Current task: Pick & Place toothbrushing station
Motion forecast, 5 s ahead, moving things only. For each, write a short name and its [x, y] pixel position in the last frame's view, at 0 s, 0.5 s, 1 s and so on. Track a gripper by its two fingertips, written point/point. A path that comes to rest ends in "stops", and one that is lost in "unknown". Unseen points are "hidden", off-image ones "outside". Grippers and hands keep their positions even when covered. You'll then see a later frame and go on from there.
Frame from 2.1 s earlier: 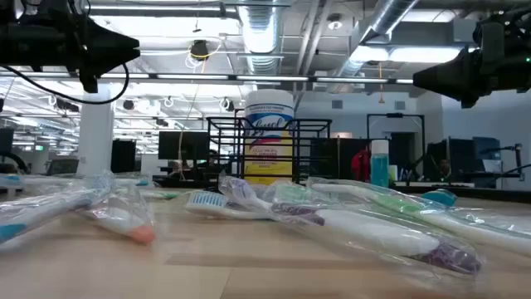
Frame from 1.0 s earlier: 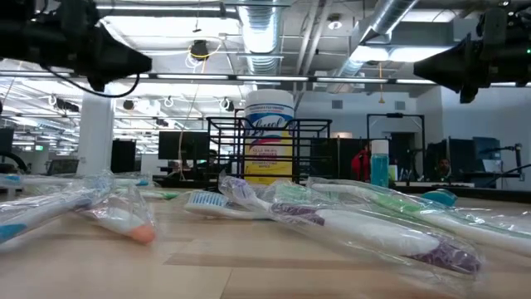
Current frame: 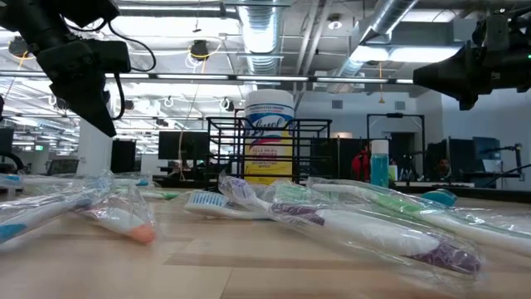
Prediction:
blue toothbrush in plastic wrapper: [73, 181] [73, 181] [73, 181] [73, 181] [73, 181] [74, 180] [91, 165] [132, 118] [183, 62] [213, 39] [227, 36]
robot's left gripper: [114, 135]/[113, 132] [97, 153]/[97, 151] [98, 163]/[96, 161] [95, 169]/[93, 169] [89, 179]/[87, 181] [86, 184]/[85, 184] [111, 158]/[111, 158] [151, 104]/[151, 104] [192, 41]/[192, 41] [219, 27]/[219, 27] [230, 25]/[230, 25]
robot's right gripper: [412, 76]/[412, 81] [412, 77]/[412, 82] [412, 77]/[412, 82] [412, 77]/[412, 82] [412, 77]/[412, 82] [412, 77]/[412, 82] [412, 77]/[412, 82] [412, 77]/[412, 82] [412, 70]/[412, 76] [412, 54]/[410, 61] [396, 37]/[394, 44]

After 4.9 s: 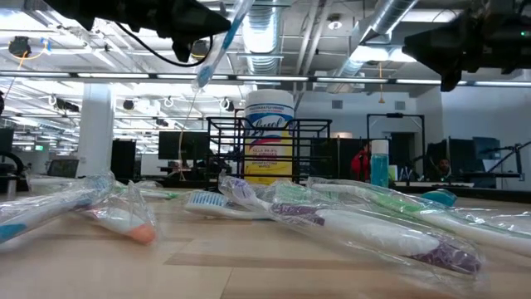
blue toothbrush in plastic wrapper: [227, 37] [227, 36] [219, 47] [209, 42] [200, 35] [192, 27] [188, 23] [193, 19] [202, 17] [218, 18] [236, 19]
robot's left gripper: [229, 25]/[229, 25] [230, 24]/[230, 24] [225, 36]/[225, 36] [221, 35]/[221, 35] [215, 32]/[215, 32] [213, 29]/[213, 29] [213, 28]/[213, 28] [212, 27]/[212, 27] [213, 26]/[213, 26] [214, 15]/[213, 11] outside
robot's right gripper: [402, 41]/[400, 48] [354, 22]/[354, 26] [304, 15]/[306, 16] [273, 22]/[275, 16] [242, 26]/[246, 8] [232, 52]/[232, 26] [224, 44]/[224, 28] [223, 45]/[222, 34] [225, 38]/[225, 36] [230, 44]/[230, 42] [230, 37]/[231, 37]

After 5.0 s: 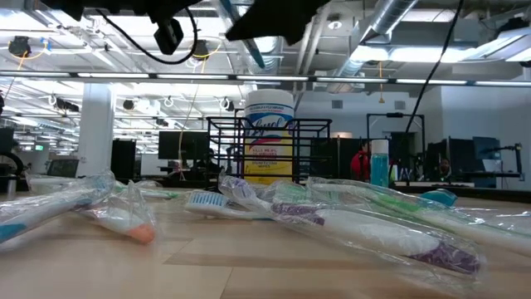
blue toothbrush in plastic wrapper: [236, 19] [263, 25] [286, 34] [296, 46] [298, 58] [299, 71] [300, 89] [304, 122] stops
robot's left gripper: outside [206, 6]/[205, 3] [204, 8]/[203, 5] [204, 13]/[204, 10] [220, 40]/[220, 38] [223, 52]/[223, 50] [221, 49]/[221, 46] [220, 47]/[219, 44] [218, 50]/[217, 48] [208, 67]/[207, 65] [153, 125]/[153, 123]
robot's right gripper: [230, 37]/[231, 37] [259, 47]/[260, 47] [282, 59]/[283, 60] [294, 72]/[294, 73] [291, 95]/[292, 96] [289, 104]/[290, 105] [289, 108]/[291, 110] [287, 107]/[293, 112] [291, 92]/[299, 99] [310, 89]/[316, 94] [317, 81]/[322, 87]

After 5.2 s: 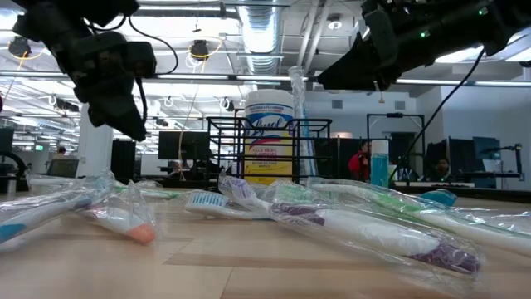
green toothbrush in plastic wrapper: [104, 189] [104, 189] [104, 189] [95, 189] [100, 183] [105, 178] [115, 150] [126, 116] [138, 98] [153, 145] [166, 185]
robot's left gripper: [144, 139]/[145, 135] [123, 168]/[125, 164] [102, 184]/[102, 182] [86, 187]/[84, 186] [83, 190]/[82, 190] [100, 172]/[100, 172] [110, 147]/[110, 147] [125, 106]/[125, 106] [137, 74]/[137, 74] [149, 45]/[149, 45] [160, 23]/[160, 23]
robot's right gripper: [317, 80]/[322, 85] [317, 79]/[321, 84] [316, 78]/[321, 83] [316, 78]/[321, 83] [316, 78]/[321, 83] [317, 78]/[321, 83] [317, 78]/[320, 83] [313, 50]/[315, 55] [261, 33]/[265, 35] [214, 23]/[223, 23] [190, 12]/[206, 15]

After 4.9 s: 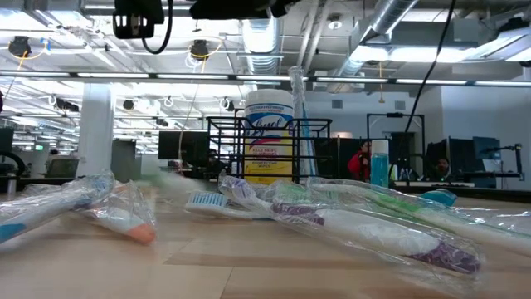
green toothbrush in plastic wrapper: [166, 182] [164, 195] [164, 195] [164, 195] [164, 195] [164, 195] [157, 184] [145, 157] [147, 114] [159, 61] [185, 26]
robot's left gripper: [160, 23]/[160, 23] [141, 49]/[141, 49] [133, 134]/[128, 133] [153, 174]/[137, 183] [160, 183]/[143, 191] [154, 191]/[140, 198] [146, 195]/[145, 195] [108, 180]/[108, 180] [93, 106]/[92, 105] [122, 50]/[122, 50] [151, 23]/[151, 22]
robot's right gripper: [192, 14]/[207, 16] [189, 22]/[202, 30] [191, 23]/[201, 30] [193, 29]/[203, 34] [195, 32]/[204, 36] [195, 32]/[204, 36] [196, 33]/[204, 37] [197, 35]/[204, 38] [192, 17]/[199, 20] [193, 7]/[197, 6] [202, 14]/[205, 8]

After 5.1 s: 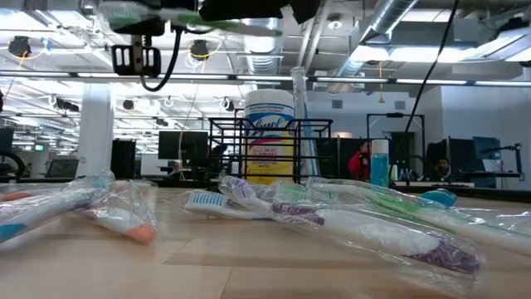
green toothbrush in plastic wrapper: [191, 20] [203, 5] [212, 7] [228, 8] [251, 10] [282, 1] [294, 11] [289, 38] [287, 56] [280, 77] [277, 85]
robot's left gripper: [156, 15]/[156, 14] outside [187, 1]/outside outside outside outside outside outside [185, 4]/outside [183, 12]/[179, 5] [182, 8]/[179, 1]
robot's right gripper: [202, 14]/[205, 7] [203, 13]/[206, 5] [205, 12]/[206, 10] [206, 13]/[206, 12] [214, 11]/[214, 11] outside outside [274, 23]/[274, 25] [273, 53]/[274, 54] [263, 72]/[265, 75] [262, 72]/[265, 77]

